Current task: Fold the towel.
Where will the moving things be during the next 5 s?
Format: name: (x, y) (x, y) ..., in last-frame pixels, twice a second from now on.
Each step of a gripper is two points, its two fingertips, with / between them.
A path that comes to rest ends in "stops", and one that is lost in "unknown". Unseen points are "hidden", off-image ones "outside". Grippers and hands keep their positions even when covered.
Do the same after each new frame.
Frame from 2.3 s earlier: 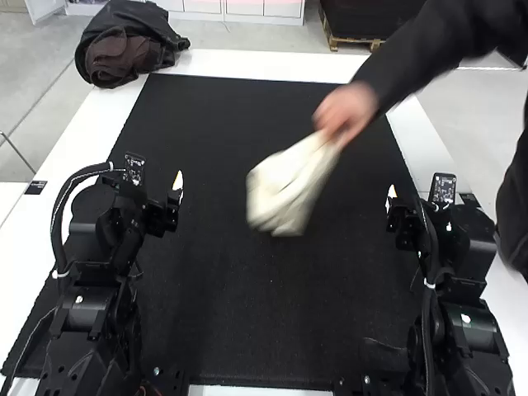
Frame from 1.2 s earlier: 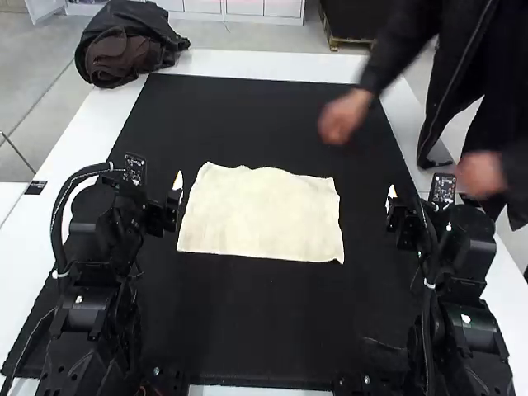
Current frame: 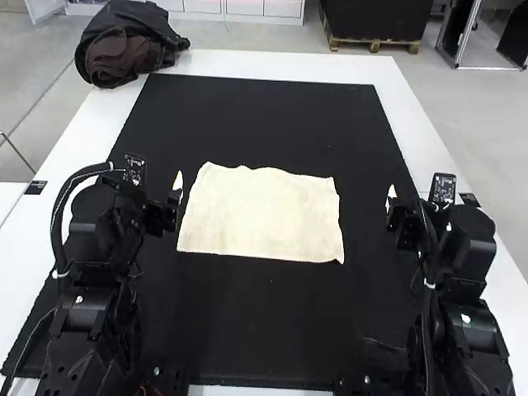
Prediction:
robot's left gripper: (137, 164)/(179, 174) (137, 164)/(179, 174) (135, 156)/(178, 168) (98, 97)/(152, 105) (122, 52)/(166, 56) (149, 134)/(184, 138) (163, 174)/(194, 177) (169, 172)/(198, 175) (175, 171)/(204, 173) (181, 178)/(209, 181) (185, 180)/(211, 183)
robot's right gripper: (395, 187)/(437, 187) (395, 184)/(438, 184) (395, 182)/(439, 166) (424, 125)/(481, 114) (419, 55)/(467, 51) (395, 145)/(428, 148) (363, 173)/(392, 170) (344, 169)/(372, 164) (330, 179)/(356, 175) (324, 184)/(350, 181) (323, 182)/(348, 180)

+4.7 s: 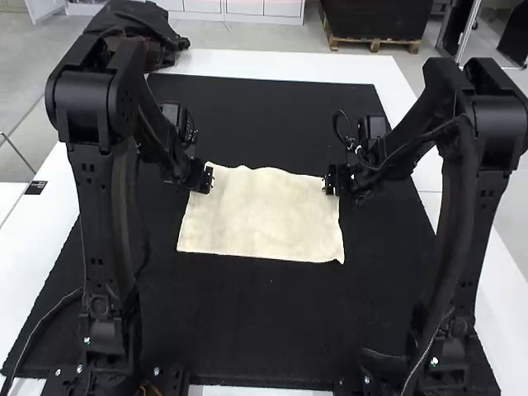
cream towel: (262, 214) (262, 214) (262, 214) (262, 214) (262, 214) (262, 214) (265, 208) (263, 207) (263, 214) (263, 220) (264, 227)
robot's left gripper: (184, 178)/(211, 181) (185, 181)/(211, 184) (201, 182)/(201, 182) (201, 181)/(201, 181) (201, 182)/(201, 182) (200, 181)/(200, 181) (199, 172)/(199, 172) (199, 159)/(199, 159) (194, 174)/(194, 174) (192, 180)/(192, 180) (190, 196)/(190, 196)
robot's right gripper: (324, 183)/(349, 180) (322, 183)/(347, 180) (329, 187)/(329, 187) (318, 186)/(340, 184) (327, 189)/(331, 189) (332, 187)/(332, 187) (335, 162)/(335, 162) (341, 175)/(341, 175) (345, 185)/(345, 185) (345, 202)/(345, 202) (345, 216)/(345, 216)

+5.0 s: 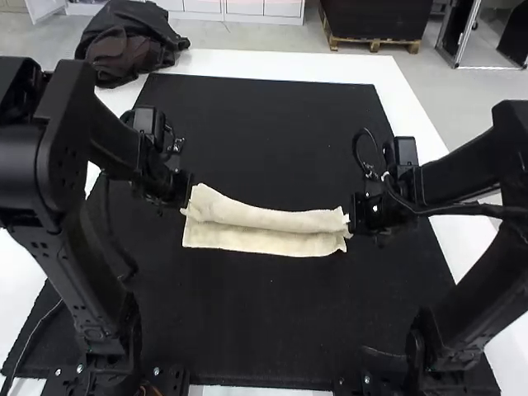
cream towel: (264, 227) (265, 231) (266, 231) (266, 231) (265, 231) (264, 231) (265, 230) (265, 228) (262, 223) (248, 221) (239, 221)
robot's left gripper: (190, 196)/(190, 196) (188, 214)/(188, 214) (162, 219)/(193, 222) (154, 213)/(186, 216) (154, 214)/(186, 217) (153, 204)/(186, 207) (146, 191)/(180, 194) (140, 187)/(174, 188) stops
robot's right gripper: (345, 216)/(345, 216) (345, 227)/(345, 227) (343, 231)/(365, 232) (341, 228)/(367, 229) (329, 220)/(354, 219) (322, 224)/(346, 223) (334, 226)/(335, 225) (337, 216)/(337, 216) (324, 196)/(324, 196) (288, 191)/(288, 191) (260, 193)/(260, 193)

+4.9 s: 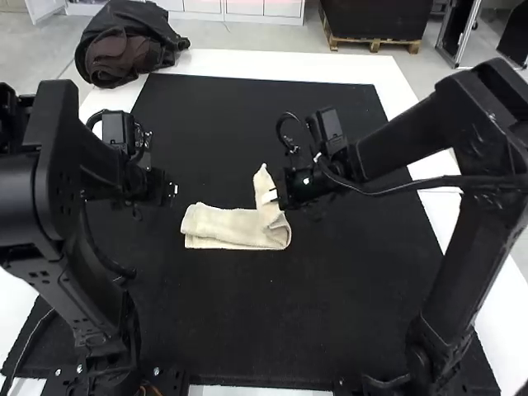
cream towel: (241, 221) (233, 220) (226, 219) (223, 221) (220, 222) stops
robot's left gripper: (140, 185)/(174, 185) (140, 185)/(174, 184) (140, 185)/(174, 185) (135, 187)/(169, 184) (130, 184)/(165, 181) (130, 187)/(165, 183) (130, 186)/(165, 181) (129, 179)/(164, 174) (129, 178)/(164, 174) (129, 178)/(165, 174) (124, 148)/(161, 144)
robot's right gripper: (265, 194)/(265, 194) (241, 193)/(241, 193) (225, 195)/(225, 195) (214, 196)/(214, 196) (196, 178)/(213, 175) (209, 168)/(209, 168) (209, 172)/(209, 172) (202, 194)/(202, 194) (202, 216)/(202, 216) (200, 223)/(200, 223) (214, 114)/(214, 114)

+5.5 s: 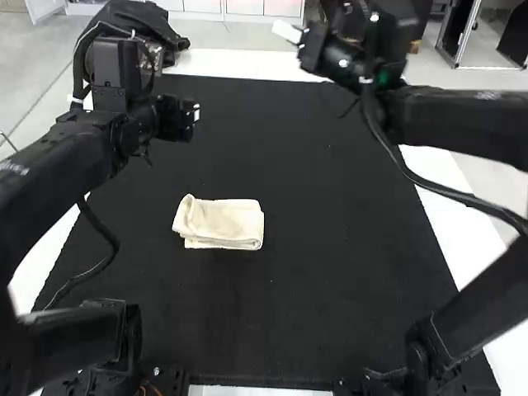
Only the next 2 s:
robot's left gripper: (157, 103)/(195, 106) (148, 98)/(189, 101) (129, 78)/(175, 80) (79, 30)/(142, 43) (125, 127)/(167, 135)
robot's right gripper: (277, 20)/(277, 20) (338, 3)/(338, 3) (427, 32)/(428, 30) (483, 20)/outside (410, 126)/(454, 134)

